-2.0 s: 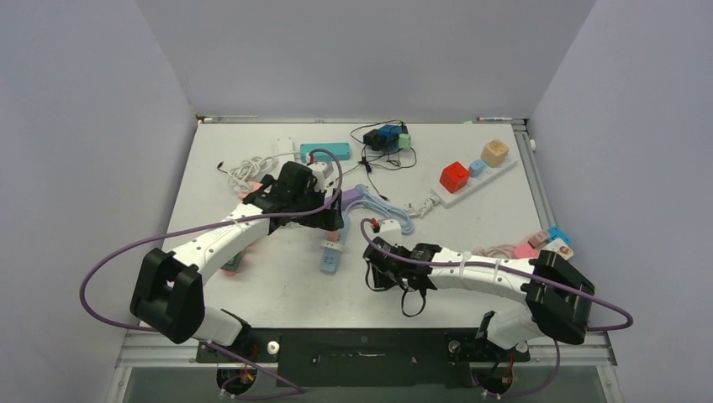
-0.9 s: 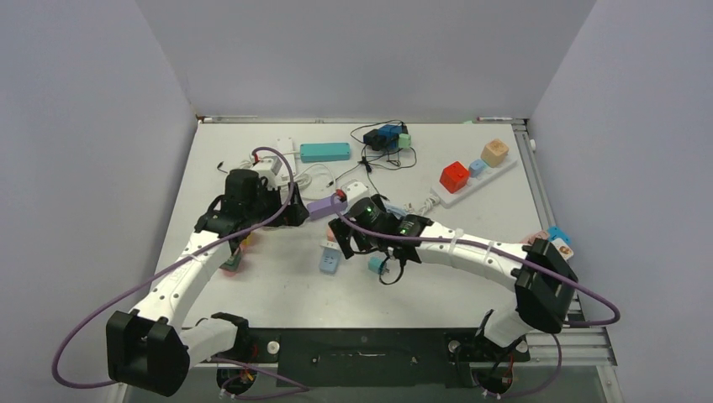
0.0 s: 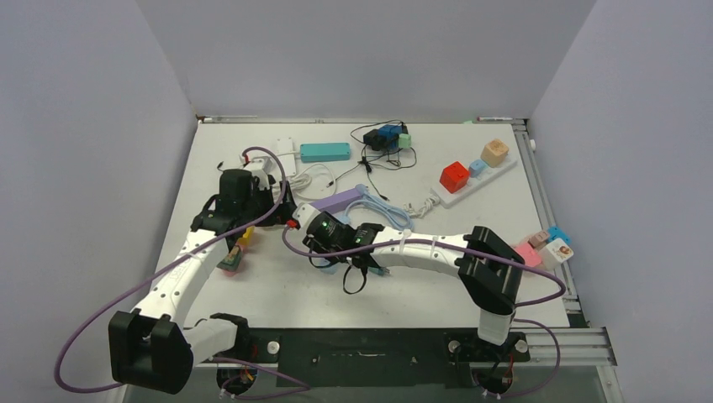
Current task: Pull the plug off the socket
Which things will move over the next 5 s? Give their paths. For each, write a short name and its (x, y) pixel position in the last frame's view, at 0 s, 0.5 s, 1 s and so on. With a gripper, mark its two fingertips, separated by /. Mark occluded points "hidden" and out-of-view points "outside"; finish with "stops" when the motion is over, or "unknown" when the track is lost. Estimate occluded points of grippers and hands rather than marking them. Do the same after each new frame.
light blue power strip: (333, 245) (333, 245) (336, 237) (340, 226) stops
robot's left gripper: (270, 213)/(300, 212) (266, 216)/(295, 211) (278, 217)/(304, 212) (315, 232)/(334, 230) (325, 236)/(333, 234) (329, 236)/(333, 235) (329, 237)/(333, 235) (328, 244)/(332, 243) (328, 238)/(333, 237) (323, 239)/(328, 239) (321, 239)/(326, 238)
robot's right gripper: (328, 248)/(336, 236) (327, 246)/(331, 239) (338, 238)/(342, 233) (342, 222)/(347, 218) (341, 222)/(347, 218) (346, 220)/(351, 216) (346, 222)/(351, 218) (342, 234)/(348, 230) (348, 223)/(354, 220) stops

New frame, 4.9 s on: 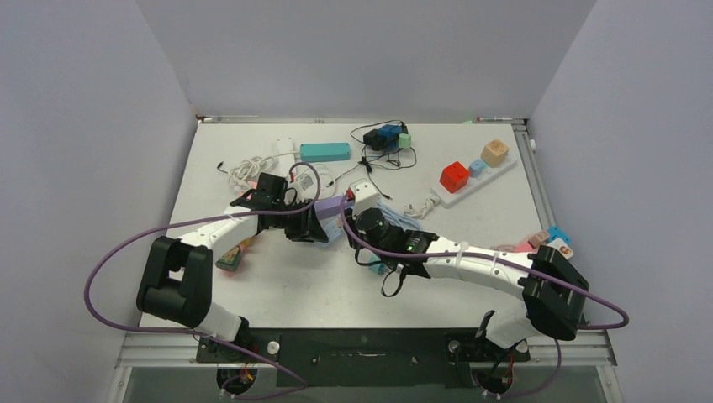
white plug: hidden (360, 244) (362, 279) (363, 285) stops
robot's right gripper: (346, 227)/(352, 224) (360, 246)/(366, 243) (363, 276)/(368, 274) (360, 281)/(374, 274) (356, 254)/(376, 244) (349, 230)/(374, 217) (342, 230)/(363, 217) (339, 228)/(354, 218) stops

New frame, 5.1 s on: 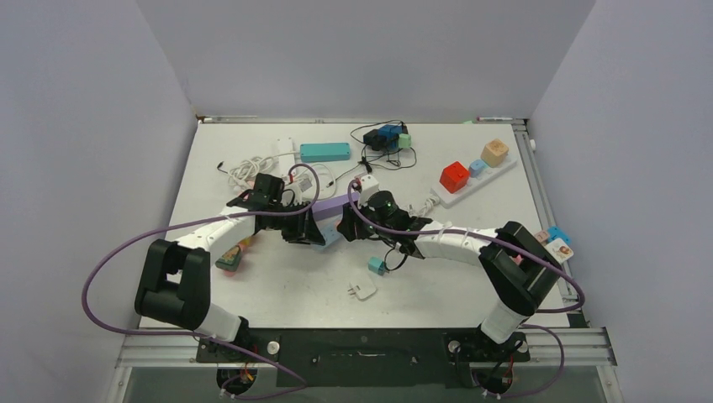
salmon pink plug: hidden hidden (346, 225) (349, 224) (357, 223) (364, 221) (354, 245) hidden hidden hidden (359, 264)
robot's left gripper: (320, 242)/(325, 241) (321, 241)/(326, 241) (322, 241)/(327, 240) (321, 244)/(326, 243) (322, 243)/(327, 242) (321, 243)/(326, 242) (322, 245)/(327, 244) (318, 256)/(329, 256) (305, 255)/(331, 254) (286, 225)/(314, 224) (228, 198)/(263, 193)
robot's right gripper: (339, 228)/(351, 222) (344, 226)/(355, 221) (346, 226)/(357, 221) (343, 232)/(356, 226) (351, 224)/(363, 221) (360, 219)/(372, 215) (351, 249)/(364, 241) (352, 267)/(366, 259) (347, 272)/(371, 257) (353, 249)/(384, 236) (439, 191)/(473, 196)

